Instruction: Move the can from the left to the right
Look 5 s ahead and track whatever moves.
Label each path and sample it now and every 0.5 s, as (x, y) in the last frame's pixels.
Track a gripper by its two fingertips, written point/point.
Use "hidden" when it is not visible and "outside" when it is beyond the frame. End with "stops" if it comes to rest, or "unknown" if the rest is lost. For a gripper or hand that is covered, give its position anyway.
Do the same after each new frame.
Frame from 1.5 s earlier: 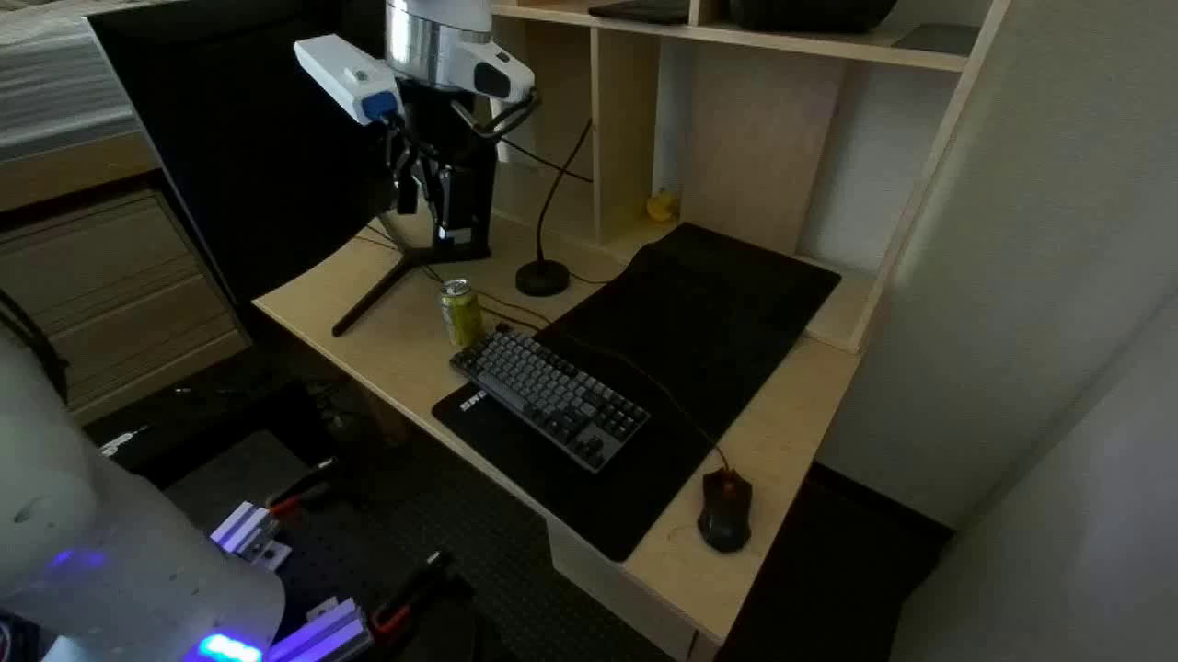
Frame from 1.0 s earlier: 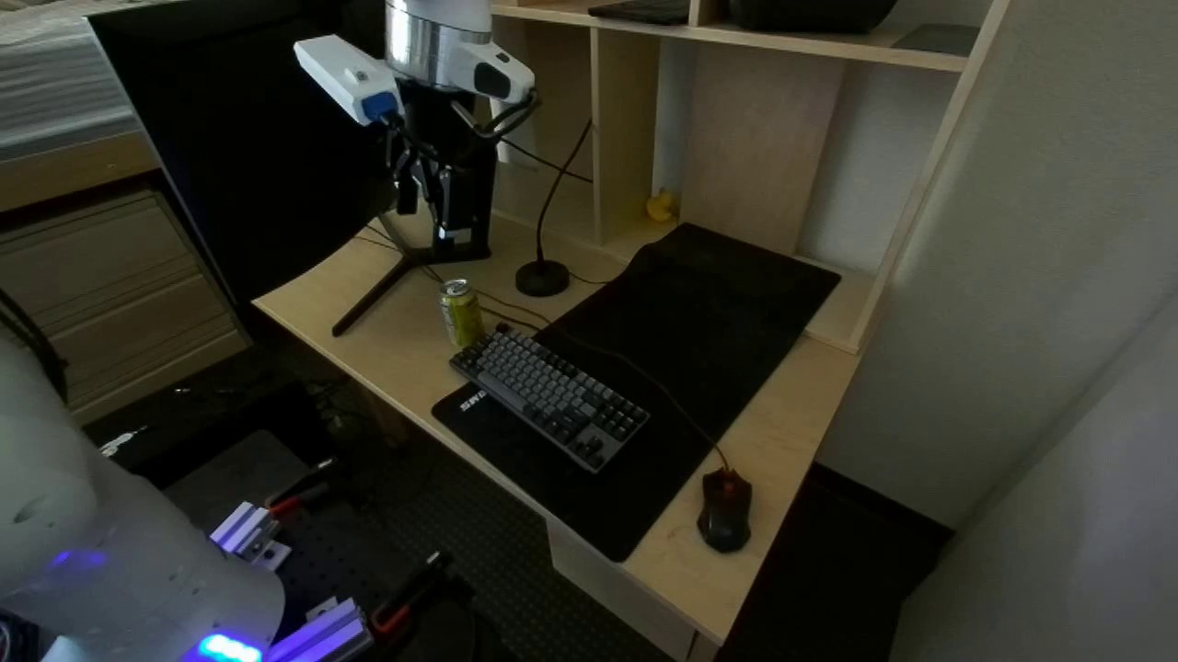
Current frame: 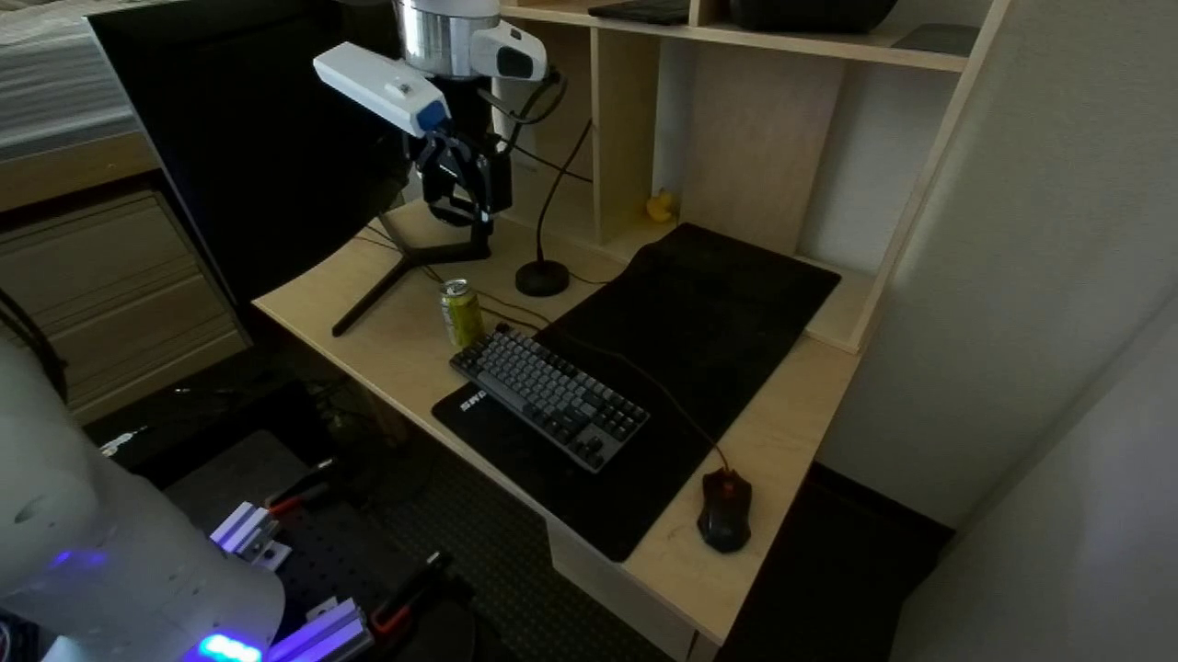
gripper: (486, 233)/(437, 202) (491, 234)/(432, 209) (494, 235)/(432, 212) (494, 235)/(432, 212) (466, 200)/(404, 185) (444, 194)/(382, 183) (421, 246)/(366, 237) (426, 256)/(375, 246) (445, 258)/(399, 246) stops

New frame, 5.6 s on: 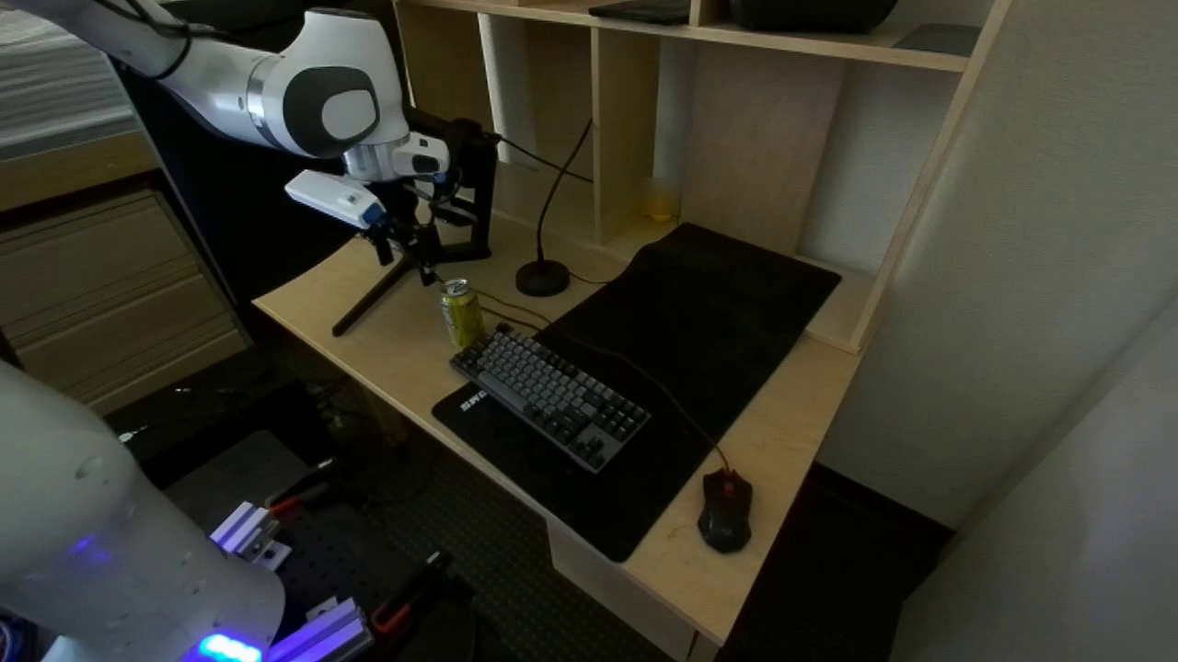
gripper: (429, 280)/(389, 263) (428, 281)/(388, 264) (441, 294)/(404, 276) (452, 302)/(418, 282) (457, 296)/(421, 279) (456, 297)/(419, 281) (461, 271)/(424, 256) (461, 271)/(424, 257) (466, 288)/(429, 276) (466, 296)/(430, 284) (457, 297)/(421, 282)

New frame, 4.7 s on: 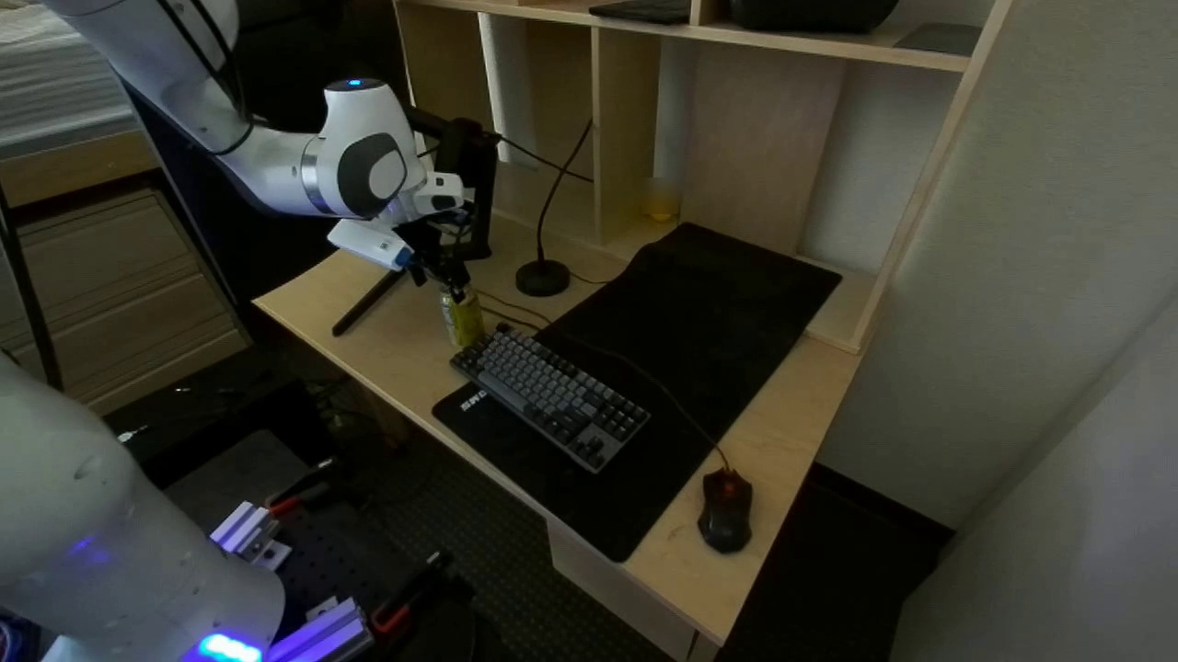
gripper: (459, 298)/(422, 284) (458, 298)/(422, 283) (460, 300)/(424, 284) (459, 300)/(425, 283) (462, 300)/(430, 282) (459, 304)/(428, 285) (460, 302)/(429, 284) (461, 302)/(430, 284) (468, 318)/(440, 296) (469, 315)/(452, 302) (465, 316)/(454, 308)

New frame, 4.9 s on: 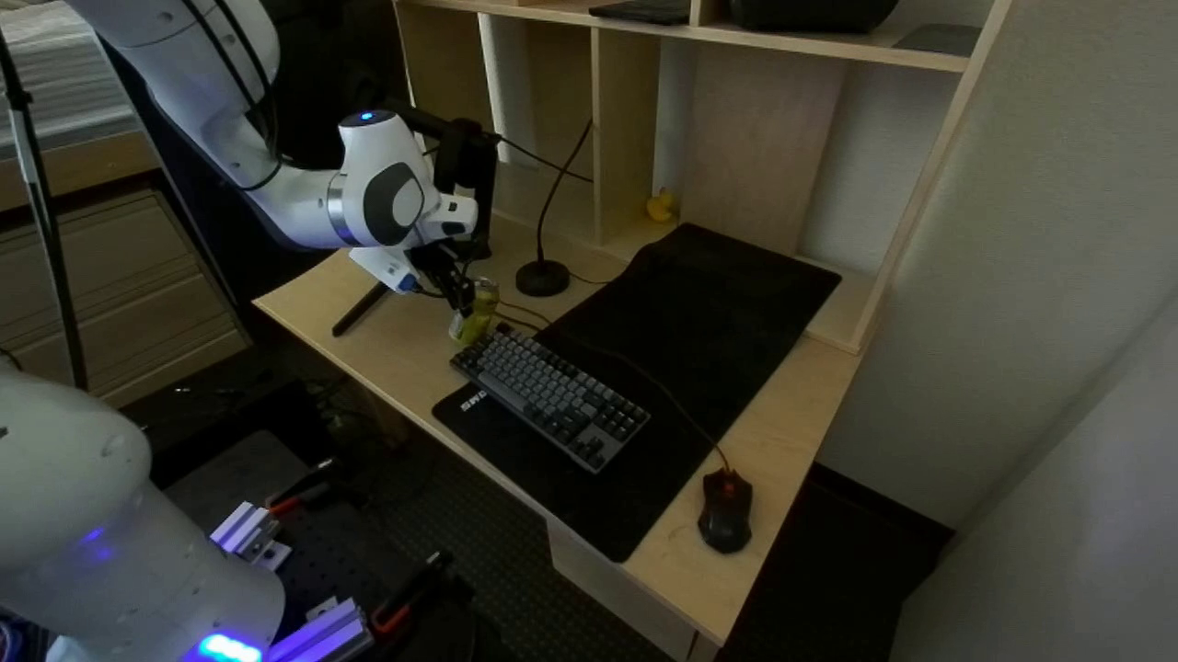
yellow soda can: (473, 311) (483, 307) (483, 303) (483, 298) (482, 294) (482, 294) (482, 294) (482, 294) (488, 290) (496, 279) (517, 267)
gripper: (466, 312)/(457, 306) (467, 333)/(444, 321) (457, 342)/(428, 326) (442, 303)/(414, 277) (446, 301)/(419, 275) (461, 284)/(438, 258) (471, 290)/(449, 264) (489, 298)/(470, 274) (493, 291)/(482, 278) (496, 276)/(489, 268) (520, 263)/(515, 254)

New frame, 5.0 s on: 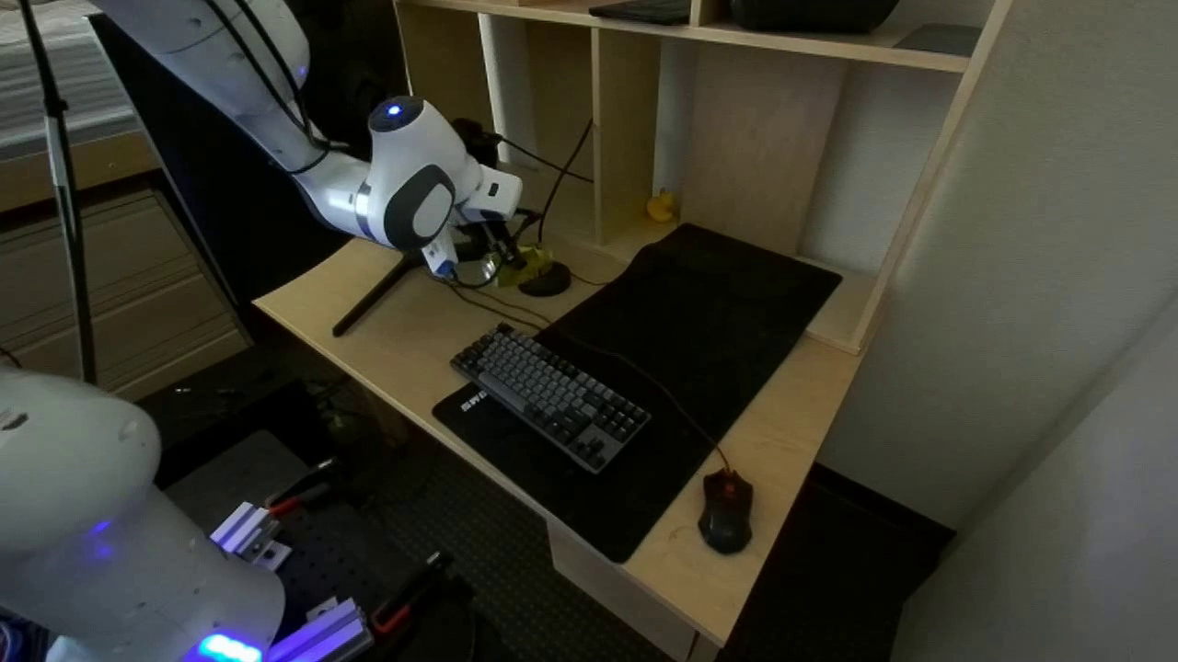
yellow soda can: (517, 267) (598, 270) (658, 229) (715, 185) (767, 148) (776, 151) (785, 154) (792, 228) (798, 276) (790, 242) (788, 248)
gripper: (520, 263)/(515, 254) (604, 271)/(599, 260) (673, 210)/(668, 198) (716, 198)/(710, 186) (769, 145)/(762, 134) (769, 148)/(762, 138) (781, 152)/(774, 143) (785, 224)/(779, 216) (785, 266)/(781, 257) (779, 236)/(776, 226) (777, 242)/(775, 233)

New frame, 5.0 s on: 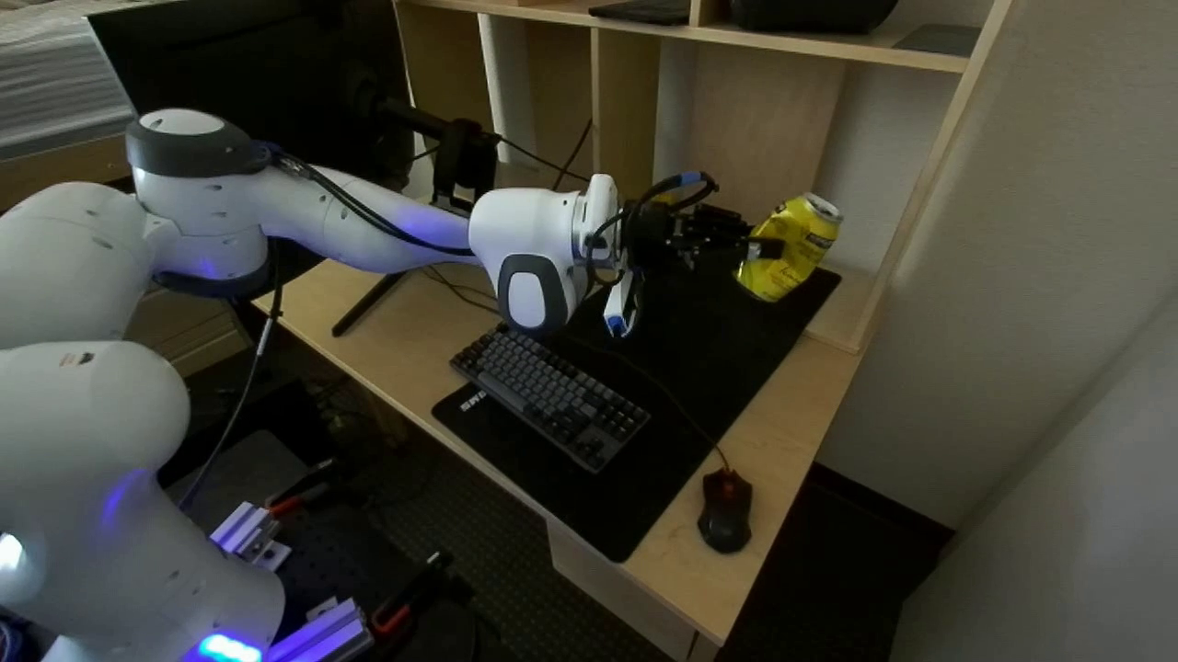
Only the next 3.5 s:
yellow soda can: (788, 248) (728, 252) (688, 248) (706, 288) (710, 337) (717, 373) (732, 383) (746, 393)
gripper: (777, 242)/(775, 233) (723, 250)/(719, 242) (688, 243)/(684, 234) (706, 285)/(702, 274) (709, 364)/(709, 352) (727, 377)/(730, 365) (750, 397)/(756, 387) (739, 385)/(754, 356)

